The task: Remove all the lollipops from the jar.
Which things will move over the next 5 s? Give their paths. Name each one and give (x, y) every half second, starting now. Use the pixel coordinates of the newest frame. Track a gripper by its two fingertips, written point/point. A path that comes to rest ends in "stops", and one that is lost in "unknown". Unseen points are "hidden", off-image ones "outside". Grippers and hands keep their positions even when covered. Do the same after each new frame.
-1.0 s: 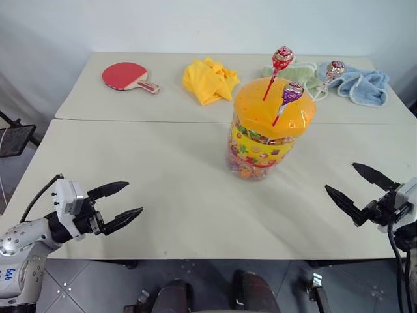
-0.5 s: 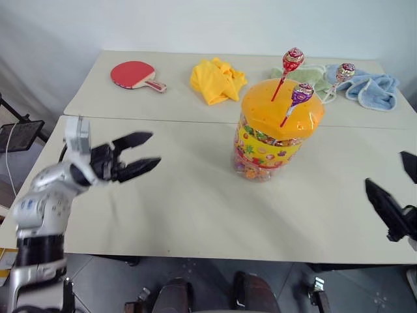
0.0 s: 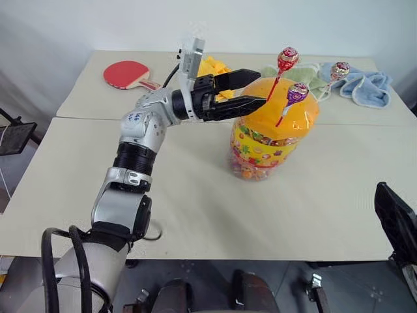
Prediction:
red lollipop: (284, 68) (290, 70) (292, 70) (289, 70) (287, 65) (173, 52) (98, 171) (94, 168) (89, 164) (83, 168) (85, 167)
purple lollipop: (294, 100) (298, 100) (301, 101) (300, 101) (298, 100) (289, 101) (304, 102) (304, 101) (303, 101) (295, 100) (298, 99)
brown lollipop with white stick: (336, 77) (341, 78) (342, 78) (341, 78) (338, 76) (329, 74) (345, 80) (345, 80) (344, 80) (335, 77) (336, 78)
left gripper: (261, 74)/(267, 100) (274, 85)/(276, 91) (280, 80)/(282, 87) (283, 70)/(287, 84) (287, 81)/(289, 84) (179, 67)/(181, 69) (101, 179)/(103, 181) (169, 142)/(171, 158) (237, 105)/(239, 134) (295, 92)/(304, 123) (297, 107)/(300, 111)
right gripper: (381, 182)/(416, 156) (382, 193)/(416, 165) (376, 192)/(416, 160) (369, 186)/(414, 151) (369, 184)/(414, 149) (338, 182)/(369, 132) (289, 241)/(293, 181) (341, 229)/(349, 182) (393, 216)/(406, 182) (416, 235)/(416, 202) (393, 206)/(416, 173)

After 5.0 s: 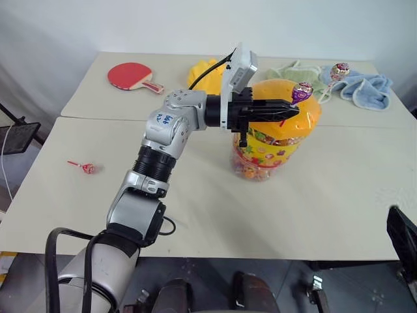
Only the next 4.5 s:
red lollipop: (85, 167) (79, 170) hidden hidden hidden hidden (81, 168) (81, 168) (76, 171) (79, 170)
purple lollipop: (298, 99) (237, 14) (170, 88) (138, 140) (106, 192) (109, 190) (111, 189) (112, 189) hidden hidden
brown lollipop with white stick: (336, 78) (330, 75) (330, 76) (329, 76) (328, 76) (344, 68) (360, 57) (398, 90) (371, 208) (368, 208)
left gripper: (297, 107)/(300, 111) (242, 23)/(245, 26) (186, 78)/(190, 86) (166, 105)/(173, 121) (147, 132)/(155, 156) (180, 111)/(190, 138) (197, 101)/(207, 131) (204, 123)/(209, 158) (203, 165)/(204, 200) (183, 170)/(188, 202)
right gripper: (393, 206)/(416, 173) (315, 188)/(347, 140) (307, 183)/(329, 142) (312, 162)/(335, 132) (318, 142)/(340, 121) (324, 97)/(342, 87) (336, 71)/(345, 67) (376, 98)/(380, 96) (365, 211)/(372, 207) (366, 196)/(395, 178)

